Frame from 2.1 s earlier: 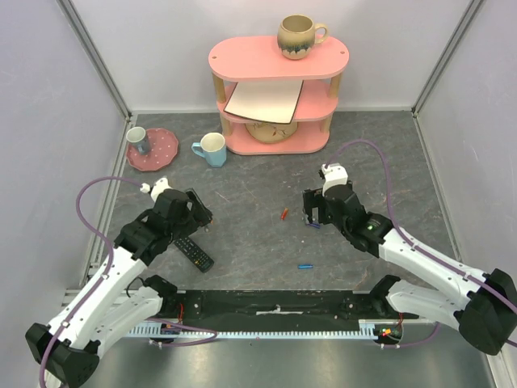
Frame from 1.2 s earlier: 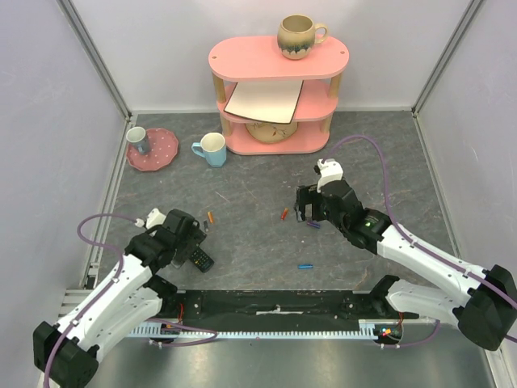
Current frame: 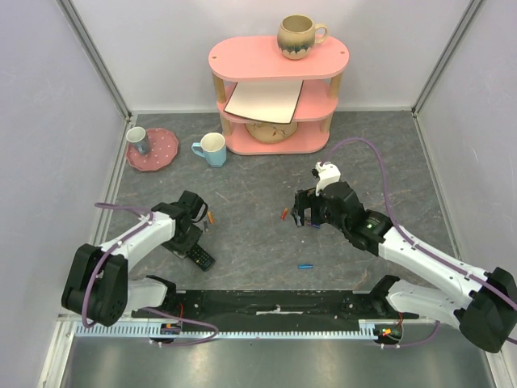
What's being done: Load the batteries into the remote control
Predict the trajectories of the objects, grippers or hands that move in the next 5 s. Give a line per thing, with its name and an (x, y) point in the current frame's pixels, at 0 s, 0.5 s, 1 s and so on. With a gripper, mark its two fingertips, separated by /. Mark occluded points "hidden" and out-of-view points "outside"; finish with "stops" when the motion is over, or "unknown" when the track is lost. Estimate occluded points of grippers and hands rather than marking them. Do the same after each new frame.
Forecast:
black remote control: (191, 250) (209, 211) (249, 184) (263, 178) (268, 179) (267, 180) (269, 191) (271, 200) (271, 200) (254, 208) (236, 216)
robot's left gripper: (184, 256)/(194, 242) (196, 225)/(206, 212) (250, 182)/(257, 179) (266, 173)/(268, 173) (272, 175)/(272, 175) (271, 179)/(271, 179) (251, 182)/(264, 179) (267, 199)/(279, 197) (272, 194)/(276, 194) (259, 200)/(262, 199) (234, 214)/(237, 213)
robot's right gripper: (292, 210)/(316, 203) (293, 207)/(317, 200) (273, 198)/(288, 191) (268, 201)/(275, 194) (267, 204)/(272, 197) (266, 208)/(270, 203) (276, 215)/(286, 206) (275, 220)/(285, 211) (274, 221)/(285, 212) (273, 222)/(293, 206) (277, 223)/(285, 219)

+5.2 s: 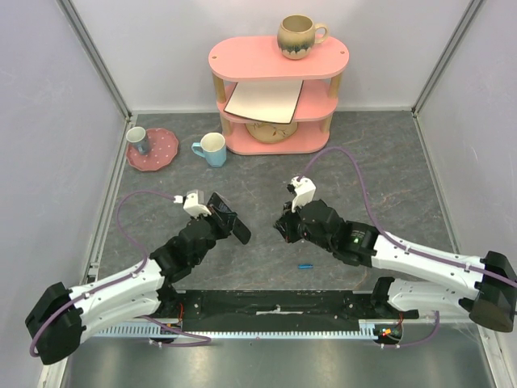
red battery: hidden (281, 231) (272, 232) (265, 230) (258, 228) (255, 227) (253, 226) (253, 224) (252, 223) (250, 222) (248, 221)
robot's right gripper: (275, 222)/(275, 222) (262, 222)/(262, 222) (255, 225)/(255, 225) (249, 227)/(249, 227) (242, 225)/(242, 225) (238, 225)/(238, 225) (238, 224)/(238, 224) (237, 220)/(237, 220) stops

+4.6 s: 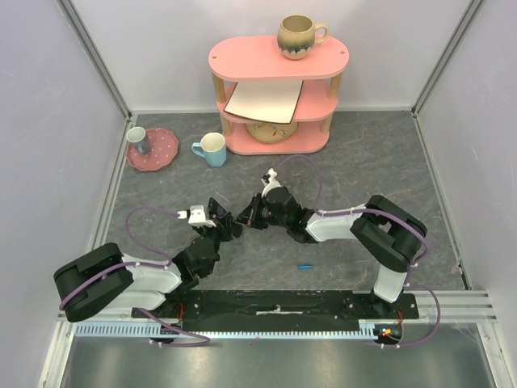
red battery: (250, 221) (248, 221) (249, 222) (255, 226) (259, 228) (256, 227) stops
robot's right gripper: (235, 220)/(235, 220) (235, 220)/(235, 220) (238, 221)/(238, 221) (252, 233)/(252, 233) (241, 222)/(244, 223) (239, 223)/(239, 223) stops

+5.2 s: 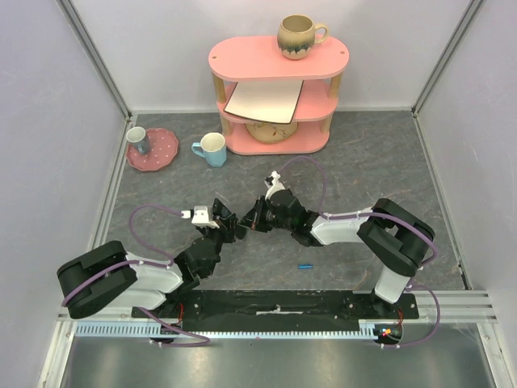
red battery: (254, 225) (253, 225) (257, 230) (264, 235) (262, 229) (261, 226) (260, 226) (260, 227) (259, 226) (256, 223) (254, 222)
robot's right gripper: (239, 223)/(239, 223) (239, 224)/(239, 224) (240, 224)/(240, 224) (256, 240)/(256, 240) (247, 223)/(247, 223) (241, 222)/(241, 222) stops

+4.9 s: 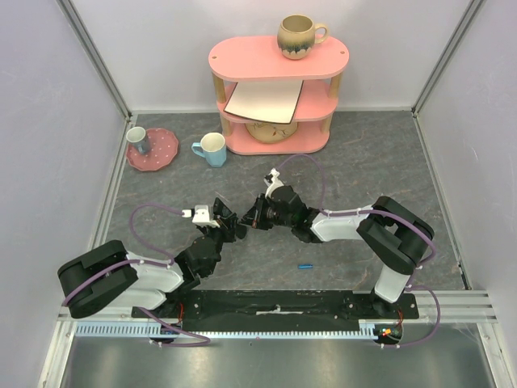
black remote control: (230, 218) (230, 218) (231, 218) (233, 218) (234, 219) (236, 222) (239, 220) stops
red battery: (254, 222) (254, 222) (256, 225) (263, 233) hidden hidden hidden hidden (282, 224) (277, 226) (269, 228)
robot's left gripper: (231, 213)/(235, 213) (231, 213)/(235, 213) (231, 213)/(235, 213) (233, 213)/(237, 214) (234, 213)/(238, 213) (238, 217)/(242, 217) (243, 215)/(246, 215) (247, 214)/(250, 214) (243, 217)/(246, 217) stops
robot's right gripper: (240, 222)/(240, 222) (240, 222)/(240, 222) (241, 224)/(241, 224) (248, 229)/(248, 229) (263, 241)/(263, 241) (255, 229)/(269, 229) (263, 222)/(282, 219) (268, 219)/(285, 217) (270, 218)/(270, 218) (253, 225)/(253, 225) (253, 226)/(253, 226)

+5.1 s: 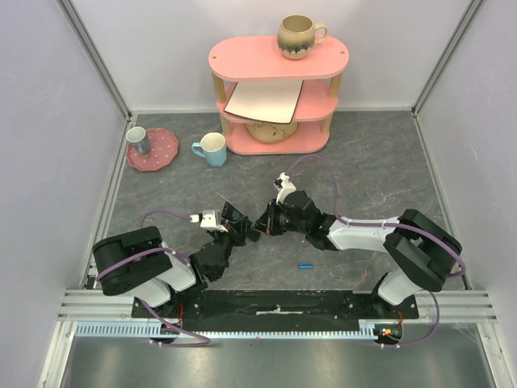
red battery: (268, 229) (267, 229) (266, 228) (265, 228) (265, 228) (264, 227) (261, 226) (258, 224) (258, 224) (258, 225) (263, 232)

